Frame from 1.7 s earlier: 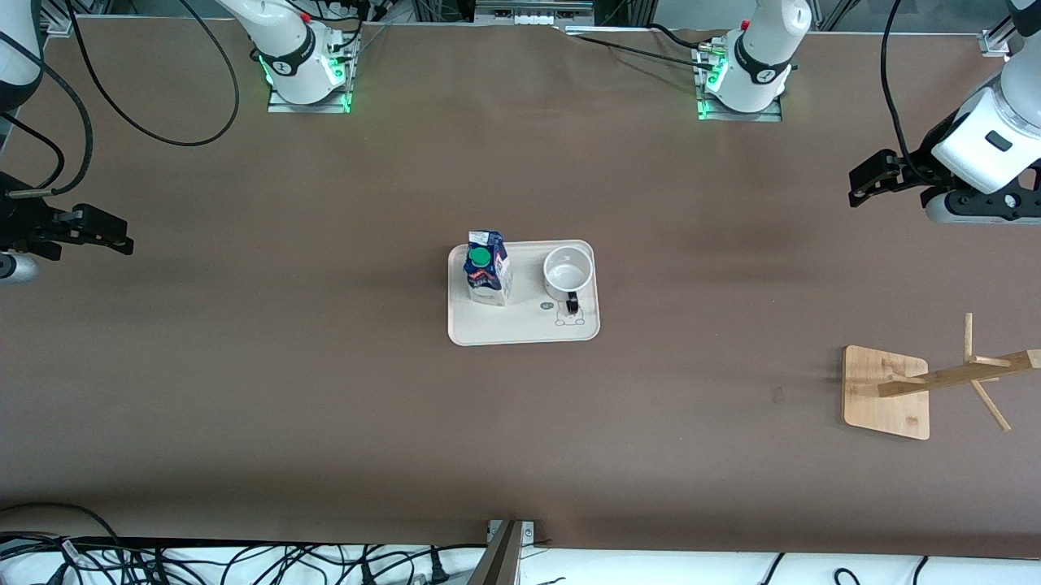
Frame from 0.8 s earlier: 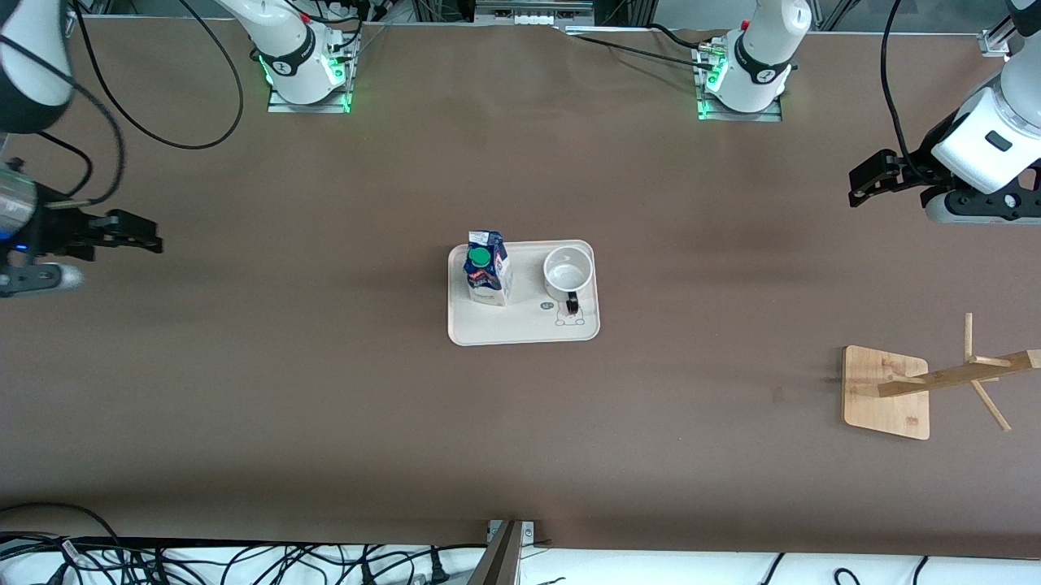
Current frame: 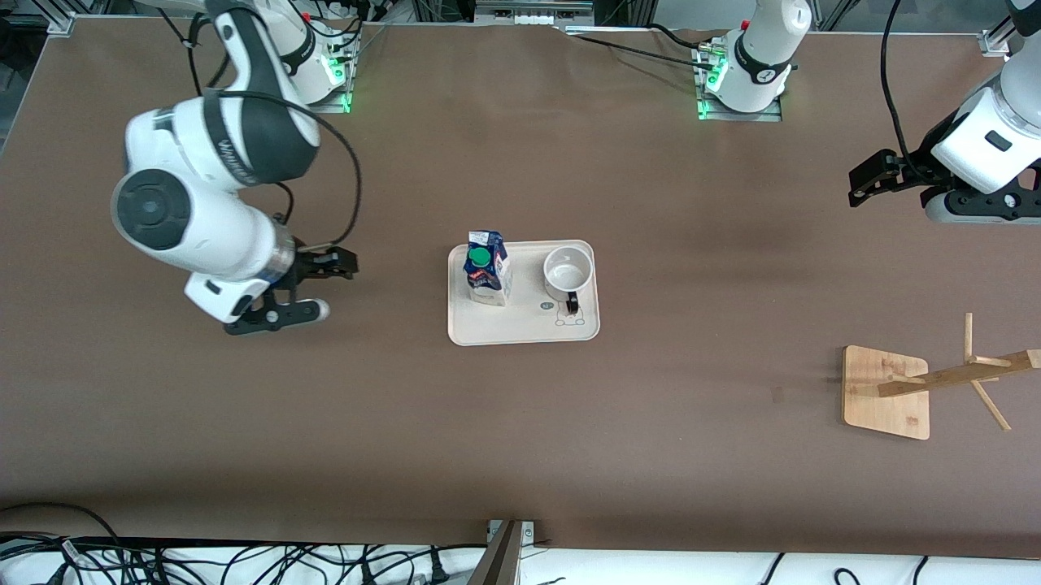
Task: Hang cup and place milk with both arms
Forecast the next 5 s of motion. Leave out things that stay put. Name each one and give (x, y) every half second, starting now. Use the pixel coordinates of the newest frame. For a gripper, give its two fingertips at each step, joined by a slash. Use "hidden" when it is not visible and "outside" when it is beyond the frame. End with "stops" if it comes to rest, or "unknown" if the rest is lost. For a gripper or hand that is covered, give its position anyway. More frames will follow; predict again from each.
robot's right gripper: (292, 284)/(346, 274) (388, 280)/(439, 282) (423, 280)/(471, 288) (452, 264)/(500, 268) (453, 265)/(500, 268) (455, 257)/(503, 258) (453, 256)/(500, 256) (458, 253)/(505, 255) (454, 256)/(501, 260) (460, 258)/(501, 262) (474, 259)/(495, 260)

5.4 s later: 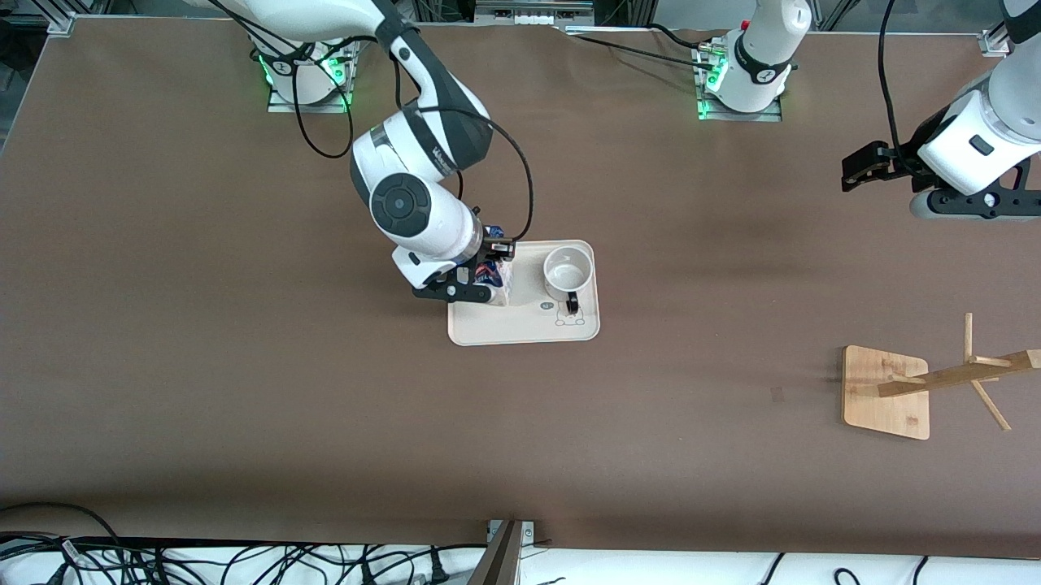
blue and white milk carton: (486, 268) (425, 267) (305, 286) (267, 281) (239, 280) (246, 288) (252, 294) stops
white smiley mug with black handle: (568, 273) (568, 273) (568, 273) (568, 273) (568, 273) (568, 273) (581, 283) (729, 304) (833, 320) (898, 335) (935, 340)
robot's left gripper: (847, 186)/(911, 188) (811, 216)/(871, 219) (672, 248)/(726, 244) (542, 276)/(588, 270) (520, 268)/(557, 260) (541, 273)/(547, 272) (556, 289)/(559, 288) (708, 308)/(712, 307) (865, 296)/(870, 296) (890, 315)/(894, 316) (912, 321)/(917, 322)
robot's right gripper: (477, 256)/(498, 257) (405, 242)/(428, 244) (277, 263)/(302, 264) (197, 271)/(221, 271) (216, 276)/(238, 277) (228, 282)/(249, 283) (221, 288)/(254, 289) (206, 284)/(255, 285) (146, 264)/(202, 265) (71, 244)/(134, 245) (38, 222)/(112, 220)

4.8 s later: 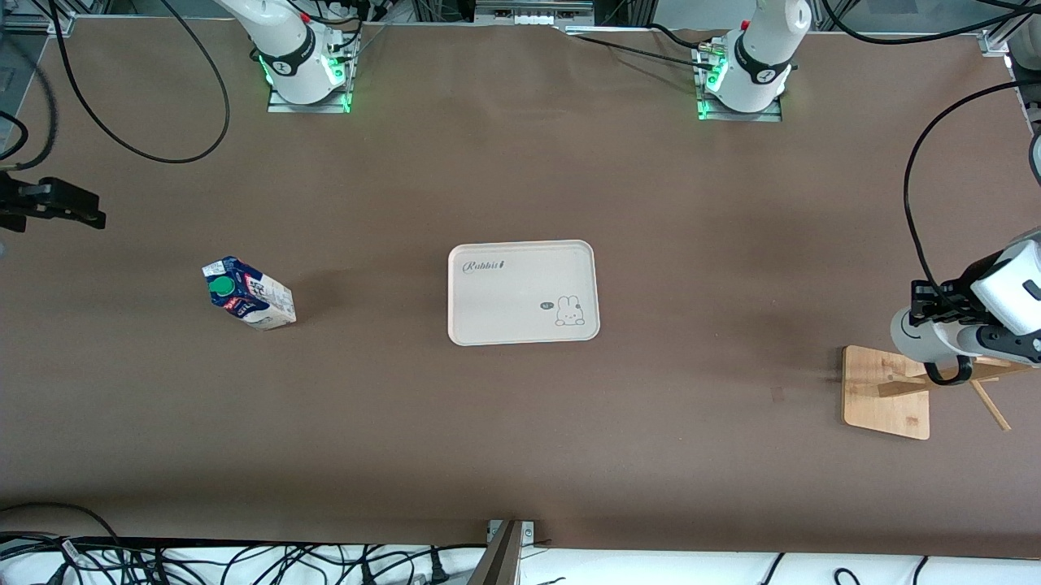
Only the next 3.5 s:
white smiley mug with black handle: (929, 341) (943, 339) (949, 345) (951, 356) (952, 361) (952, 359) (953, 374) (953, 374)
robot's left gripper: (913, 321)/(917, 322) (924, 321)/(929, 322) (953, 319)/(958, 320) (946, 318)/(971, 321) (895, 291)/(956, 304) (850, 253)/(917, 262) (857, 225)/(926, 228) (854, 215)/(922, 221)
robot's right gripper: (28, 225)/(101, 222) (40, 232)/(112, 231) (56, 248)/(125, 246) (56, 233)/(124, 230) (47, 233)/(115, 232) stops

